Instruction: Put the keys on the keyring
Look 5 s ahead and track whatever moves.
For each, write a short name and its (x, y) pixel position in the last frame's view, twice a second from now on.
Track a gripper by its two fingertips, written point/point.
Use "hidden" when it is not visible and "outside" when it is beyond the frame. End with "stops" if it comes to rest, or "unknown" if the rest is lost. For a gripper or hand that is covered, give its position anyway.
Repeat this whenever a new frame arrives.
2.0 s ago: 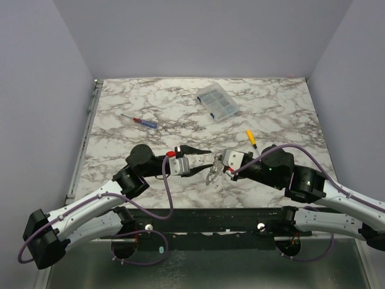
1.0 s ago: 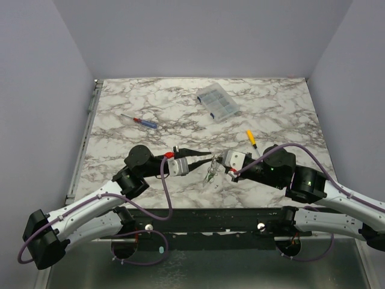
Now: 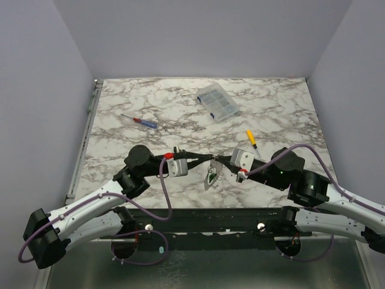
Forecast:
robot's left gripper: (213, 157)/(213, 157) (208, 151)/(210, 161) (203, 149)/(206, 159) (206, 152)/(208, 162) (207, 149)/(209, 161) (209, 153)/(210, 165) (210, 154)/(211, 166) (211, 157)/(211, 166) (212, 159)/(212, 167) (210, 157)/(211, 166) (211, 157)/(211, 164)

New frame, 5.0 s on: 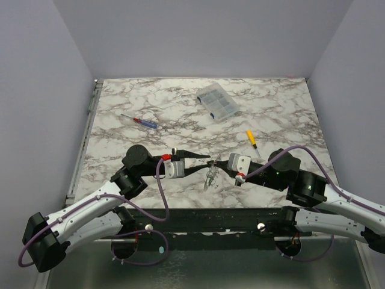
metal keyring with keys: (212, 175) (214, 176) (214, 176) (212, 175) (212, 173) (212, 173) (211, 172) (211, 171) (208, 167) stops
robot's left gripper: (211, 157)/(211, 164) (212, 159)/(213, 165) (212, 158)/(212, 165) (208, 155)/(209, 162) (211, 157)/(211, 162) (211, 157)/(212, 160) (211, 157)/(212, 161) (211, 158)/(211, 158) (210, 154)/(210, 154) stops
robot's right gripper: (214, 163)/(214, 163) (213, 163)/(213, 163) (213, 162)/(213, 162) (213, 161)/(213, 161) (213, 161)/(213, 161) (212, 160)/(212, 160) (212, 160)/(212, 160) (212, 160)/(212, 159) (211, 161)/(213, 156) (212, 160)/(214, 154) (209, 161)/(214, 146)

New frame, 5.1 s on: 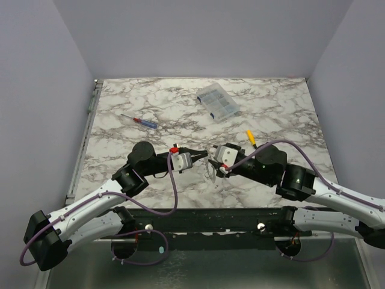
metal keyring with keys: (211, 166) (210, 166) (209, 165) (208, 165) (212, 164) (215, 164) (214, 164) (211, 162) (212, 160) (214, 158) (211, 157)
robot's left gripper: (208, 153)/(208, 153) (208, 154)/(208, 154) (208, 154)/(208, 154) (207, 153)/(207, 153) (205, 144)/(208, 157) (206, 144)/(209, 157) (209, 145)/(211, 155) (207, 141)/(211, 152) (209, 146)/(209, 146) stops
robot's right gripper: (209, 159)/(213, 146) (208, 157)/(210, 148) (208, 154)/(210, 149) (209, 152)/(209, 152) (215, 150)/(215, 150) (216, 149)/(216, 149) (213, 150)/(213, 150) (213, 149)/(213, 149) (213, 148)/(213, 148) (215, 142)/(215, 142) (213, 139)/(213, 139)

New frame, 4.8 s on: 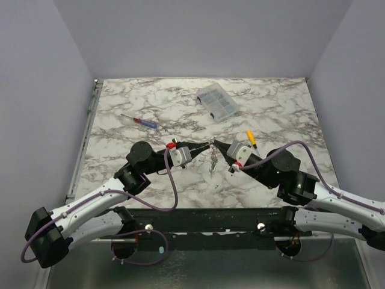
metal keyring with keys: (214, 158) (210, 156) (215, 161) (213, 167) (213, 170) (212, 172) (217, 174) (219, 178) (208, 170) (212, 176) (211, 174)
robot's left gripper: (210, 145)/(210, 145) (209, 143)/(210, 147) (198, 134)/(202, 145) (208, 152)/(210, 163) (209, 155)/(210, 162) (210, 153)/(211, 163) (211, 156)/(212, 161) (212, 158)/(212, 159) (211, 153)/(212, 163) (211, 155)/(212, 162) (211, 158)/(211, 159)
robot's right gripper: (214, 140)/(214, 140) (212, 138)/(212, 138) (220, 142)/(220, 142) (217, 153)/(217, 153) (212, 158)/(212, 158) stops

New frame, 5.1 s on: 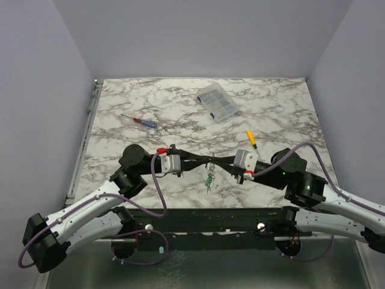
robot's left gripper: (211, 158)/(211, 159) (210, 158)/(210, 158) (212, 157)/(212, 157) (213, 160)/(213, 160) (213, 160)/(213, 161) (212, 159)/(212, 160) (210, 151)/(212, 165) (211, 154)/(212, 160) stops
robot's right gripper: (210, 158)/(210, 158) (218, 153)/(224, 139) (215, 163)/(217, 153) (214, 161)/(215, 153) (214, 160)/(215, 153) (213, 158)/(213, 158) (218, 158)/(218, 158) (218, 155)/(218, 155) stops

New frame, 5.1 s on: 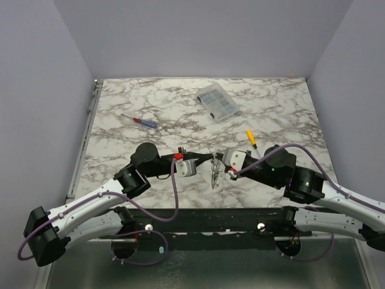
robot's left gripper: (213, 156)/(213, 156) (212, 155)/(213, 158) (211, 153)/(212, 161) (213, 158)/(214, 165) (213, 162)/(213, 162) (213, 159)/(213, 165) (211, 157)/(212, 165) (211, 158)/(211, 163) (212, 162)/(212, 163) (211, 160)/(211, 160) (211, 158)/(211, 158)
robot's right gripper: (216, 154)/(216, 154) (214, 154)/(214, 154) (216, 156)/(216, 156) (214, 158)/(214, 158) (214, 161)/(214, 161) (215, 161)/(215, 161) (214, 161)/(214, 161) (214, 161)/(214, 161) (212, 162)/(212, 162) (211, 162)/(212, 159) (220, 161)/(223, 150)

